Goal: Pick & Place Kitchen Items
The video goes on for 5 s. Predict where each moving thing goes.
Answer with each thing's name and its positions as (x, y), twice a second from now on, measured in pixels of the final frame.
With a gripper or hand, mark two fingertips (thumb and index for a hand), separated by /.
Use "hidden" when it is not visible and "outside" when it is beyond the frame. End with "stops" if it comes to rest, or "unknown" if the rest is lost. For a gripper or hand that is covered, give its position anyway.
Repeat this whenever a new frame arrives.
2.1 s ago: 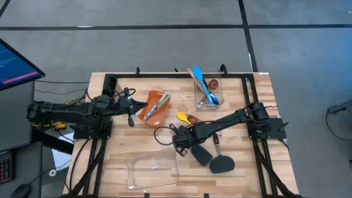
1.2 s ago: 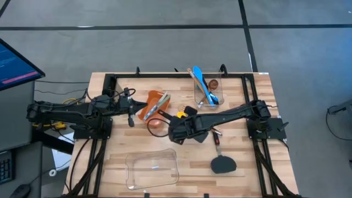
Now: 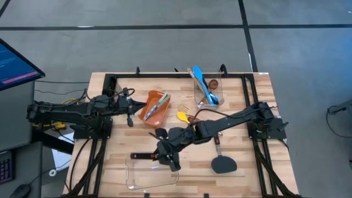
narrow black spatula: (155, 156) (157, 150) (164, 140) (170, 131) (170, 129) (169, 126) (170, 126) (171, 127) (171, 126) (171, 126) (172, 123)
robot's left gripper: (147, 104)/(147, 104) (147, 104)/(147, 104) (150, 117)/(150, 118) (160, 130)/(160, 131) (159, 127)/(159, 128) (160, 122)/(158, 132) (169, 121)/(166, 134) (172, 121)/(170, 132) (172, 125)/(171, 128) (172, 123)/(172, 127) (174, 118)/(173, 122)
robot's right gripper: (153, 160)/(152, 157) (154, 154)/(154, 151) (161, 140)/(161, 137) (168, 130)/(168, 127) (169, 130)/(169, 127) (168, 127)/(168, 124) (168, 127)/(168, 124) (169, 128)/(169, 126) (170, 128)/(170, 125) (173, 129)/(173, 123) (199, 122)/(199, 117)

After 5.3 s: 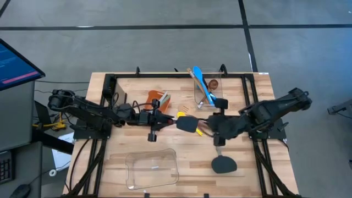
narrow black spatula: (172, 122) (171, 127) (160, 144) (158, 143) (155, 141) (153, 136) (149, 148) (150, 151) (152, 155) (154, 158) (155, 160)
large clear plastic container: (152, 169) (152, 169) (152, 169) (152, 169) (152, 169) (151, 163) (150, 161) stops
robot's left gripper: (174, 119)/(173, 123) (170, 123)/(169, 127) (160, 132)/(158, 135) (158, 140)/(158, 141) (161, 134)/(161, 135) (168, 133)/(168, 135) (164, 147)/(164, 149) (162, 149)/(163, 151) (159, 152)/(160, 155) (160, 147)/(162, 154) (161, 135)/(163, 140)
robot's right gripper: (204, 121)/(205, 120) (213, 119)/(213, 119) (221, 115)/(221, 115) (223, 113)/(223, 113) (222, 109)/(222, 109) stops

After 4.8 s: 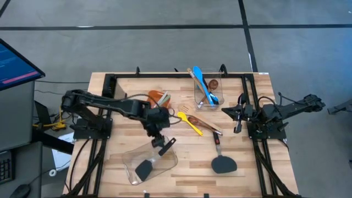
narrow black spatula: (155, 160) (155, 160) (155, 160) (155, 160) (154, 163) (152, 171) stops
large clear plastic container: (150, 160) (150, 160) (150, 160) (150, 160) (149, 163) (146, 172) stops
robot's left gripper: (161, 142)/(163, 148) (168, 130)/(168, 134) (166, 127)/(166, 127) (164, 131)/(164, 131) (164, 140)/(164, 140) (162, 153)/(162, 153) (169, 140)/(169, 140) (166, 123)/(166, 123) (157, 114)/(157, 114) (157, 110)/(157, 110) (157, 108)/(157, 108)
robot's right gripper: (222, 109)/(222, 109) (222, 109)/(222, 109) (222, 109)/(222, 109) (222, 109)/(222, 109) (222, 109)/(222, 109) (222, 109)/(222, 109) (222, 109)/(222, 109) (222, 109)/(222, 108) (222, 108)/(222, 108) (216, 109)/(216, 109) (203, 114)/(203, 114)

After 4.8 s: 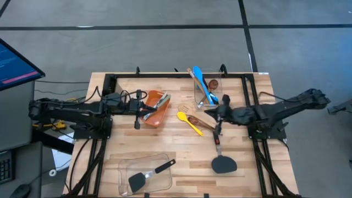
human hand: outside outside outside outside outside outside outside outside outside (37, 33)/(35, 36) (116, 25)/(114, 28)
robot's right gripper: (205, 111)/(205, 111) (201, 113)/(201, 113) (204, 105)/(204, 105) (203, 107)/(203, 107) (202, 115)/(202, 115) (202, 121)/(202, 121) (199, 123)/(199, 123) (190, 113)/(190, 113) (198, 98)/(198, 98) (207, 104)/(207, 104) (204, 117)/(204, 117)

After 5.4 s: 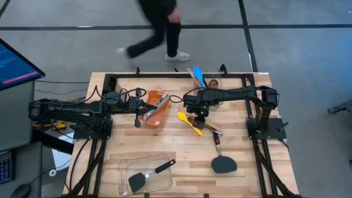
yellow spoon: (189, 123) (189, 123) (189, 123) (189, 123) (189, 123) (189, 123) (188, 123) (188, 124) (189, 123) (195, 111) (203, 90)
human hand: (179, 19)/(177, 22) (273, 11)/(270, 15) (330, 7)/(326, 11) outside outside outside outside outside outside outside outside
robot's right gripper: (199, 122)/(201, 117) (196, 121)/(198, 115) (196, 122)/(200, 116) (201, 130)/(204, 125) (193, 131)/(197, 126) (190, 129)/(194, 125) (192, 132)/(196, 128) (194, 131)/(195, 130) (195, 132)/(196, 131) (196, 122)/(197, 121) (207, 98)/(208, 97)

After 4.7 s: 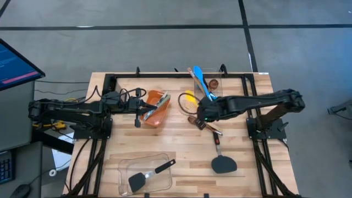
yellow spoon: (197, 105) (206, 80) (209, 77) (210, 79) (211, 82) (212, 84) stops
robot's right gripper: (201, 114)/(202, 113) (210, 89)/(211, 88) (211, 85)/(213, 85) (211, 87)/(212, 86) (213, 88)/(214, 88) (212, 91)/(214, 91) (212, 91)/(214, 90) (209, 92)/(215, 89) (209, 92)/(212, 90) (215, 106)/(216, 104) (211, 120)/(211, 119)

